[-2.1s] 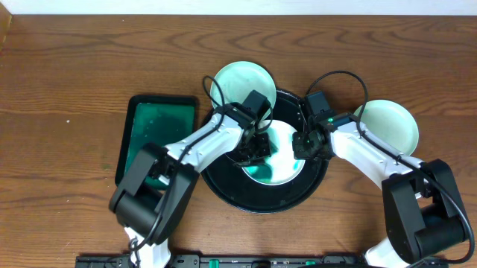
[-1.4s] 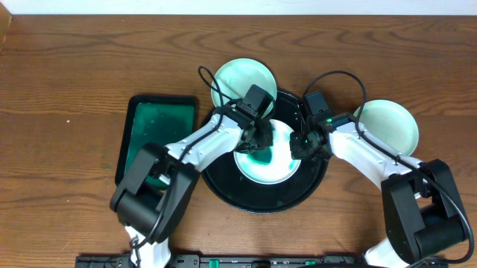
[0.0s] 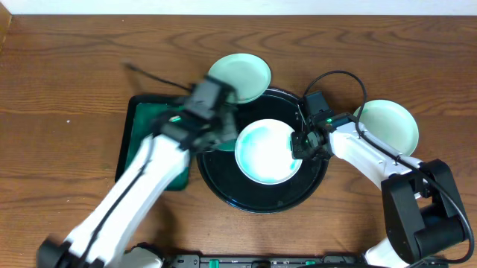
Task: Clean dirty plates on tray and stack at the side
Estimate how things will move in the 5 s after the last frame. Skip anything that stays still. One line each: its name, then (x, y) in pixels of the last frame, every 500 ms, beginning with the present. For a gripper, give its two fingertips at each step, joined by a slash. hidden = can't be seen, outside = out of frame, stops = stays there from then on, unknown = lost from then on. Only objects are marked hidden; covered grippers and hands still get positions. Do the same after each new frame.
white plate: (268, 152) (268, 151) (256, 141) (209, 108) (177, 96) (160, 96) (154, 90) (154, 90) (160, 90) (192, 92) (299, 84)
green sponge: (226, 139) (179, 150) (160, 152) stops
robot's left gripper: (221, 124)/(223, 124) (154, 139)/(156, 139) (142, 138)/(165, 128) (124, 138)/(153, 125) (122, 145)/(152, 131) stops
robot's right gripper: (301, 150)/(301, 150) (299, 146)/(301, 146) (298, 144)/(298, 144) (259, 82)/(259, 82) (194, 81)/(194, 81) (185, 75)/(185, 75) (176, 77)/(176, 77) (175, 77)/(175, 77) (176, 77)/(176, 77) (221, 70)/(221, 70) (365, 76)/(365, 76)

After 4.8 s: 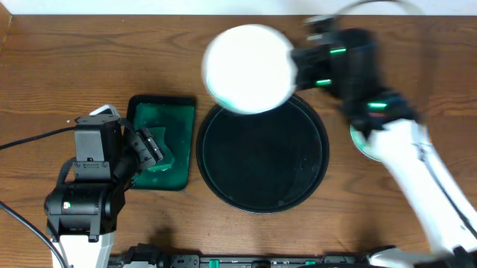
white plate: (250, 69) (373, 107) (385, 129) stops
mint green plate: hidden (238, 78) (238, 78) (238, 78) (238, 78) (240, 106) (241, 134) (242, 162) (251, 168) (261, 140) (267, 126)
robot's right gripper: (294, 55)/(294, 55) (423, 120)/(423, 120) (414, 129)/(422, 139) (301, 73)/(321, 68) (257, 75)/(278, 67) (275, 105)/(275, 105) (281, 114)/(288, 111) (272, 165)/(283, 159) (278, 158)/(278, 158) (277, 106)/(277, 106) (276, 126)/(300, 109)

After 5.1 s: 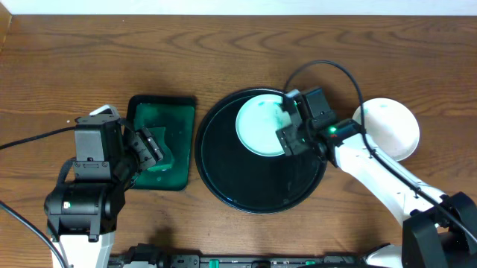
mint green plate: (268, 125) (268, 125) (270, 133) (272, 141) (273, 143) (274, 142) (275, 140) (274, 144) stops
robot's left gripper: (122, 145)/(152, 131) (122, 145)/(152, 131) (122, 145)/(152, 131) (122, 145)/(152, 131) (122, 145)/(152, 131) (122, 145)/(152, 131) (122, 145)/(152, 131) (122, 144)/(152, 130) (123, 140)/(159, 124) (153, 152)/(167, 145) (163, 144)/(165, 143)
robot's right gripper: (280, 136)/(305, 123) (289, 147)/(302, 150) (302, 148)/(307, 149) (301, 138)/(301, 138) (292, 106)/(296, 99) (307, 118)/(323, 114) (305, 147)/(313, 148) (304, 140)/(304, 140) (298, 135)/(298, 135) stops

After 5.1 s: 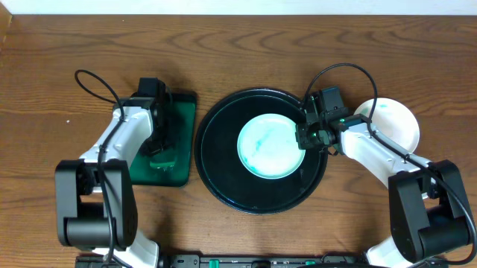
mint green plate: (271, 146) (271, 146) (270, 146) (266, 148) (265, 149) (265, 149) (266, 149) (266, 149) (264, 148) (260, 147) (260, 146)
green sponge: (162, 152) (161, 151) (158, 147) (176, 140) (236, 148) (269, 145) (271, 147) (276, 153) (269, 158) (241, 144) (257, 145)
robot's left gripper: (161, 145)/(167, 143) (156, 147)/(166, 144) (158, 137)/(160, 136) (183, 121)/(184, 121) (251, 137)/(253, 137) (278, 139)/(279, 139) (277, 141)/(278, 141) (286, 154)/(287, 154) (274, 155)/(275, 154) (235, 138)/(237, 138) (256, 131)/(257, 131)
robot's right gripper: (300, 136)/(302, 136) (299, 140)/(306, 139) (301, 142)/(301, 142) (296, 141)/(296, 141) (294, 142)/(294, 142) (295, 142)/(295, 142) (296, 142)/(296, 142) (296, 143)/(296, 143) (295, 141)/(295, 141) stops

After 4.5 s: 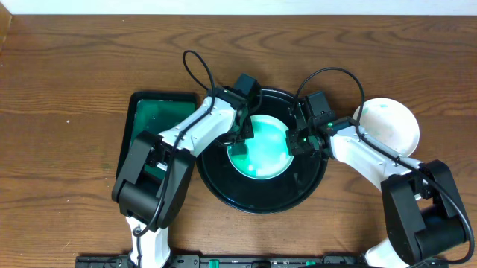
mint green plate: (260, 147) (260, 146) (260, 146) (260, 146) (260, 146) (260, 146) (260, 146) (260, 146) (260, 146) (240, 128) (214, 106)
green sponge: (239, 143) (258, 145) (258, 141) (230, 128) (197, 122) (156, 142) stops
robot's left gripper: (235, 138)/(236, 137) (258, 131)/(259, 131) (282, 152)/(283, 152) (264, 158)/(265, 158) (181, 110)/(183, 110) (149, 140)/(156, 136) (127, 132)/(150, 118) (119, 128)/(145, 111) stops
robot's right gripper: (293, 142)/(293, 142) (292, 143)/(292, 143) (293, 143)/(293, 143) (293, 142)/(293, 142) (293, 142)/(293, 142) (292, 142)/(292, 142) (286, 118)/(286, 118) (285, 126)/(298, 121) (288, 135)/(288, 135) (286, 133)/(286, 133) (257, 90)/(257, 90)

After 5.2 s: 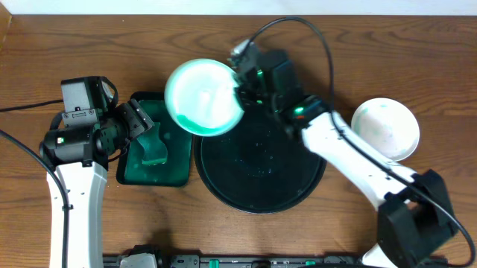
mint green plate: (204, 98) (176, 89) (154, 79) (156, 76) (156, 76) (174, 86) (259, 79) (355, 103) (385, 128) stops
robot's right gripper: (230, 74)/(230, 74) (192, 70)/(192, 70) (182, 65)/(182, 65) (183, 63)/(183, 63) (183, 63)/(183, 63) (191, 75)/(191, 75) (278, 57)/(278, 57) (410, 122)/(410, 122) (403, 122)/(422, 145) (326, 116)/(356, 110) (349, 137)/(393, 125)

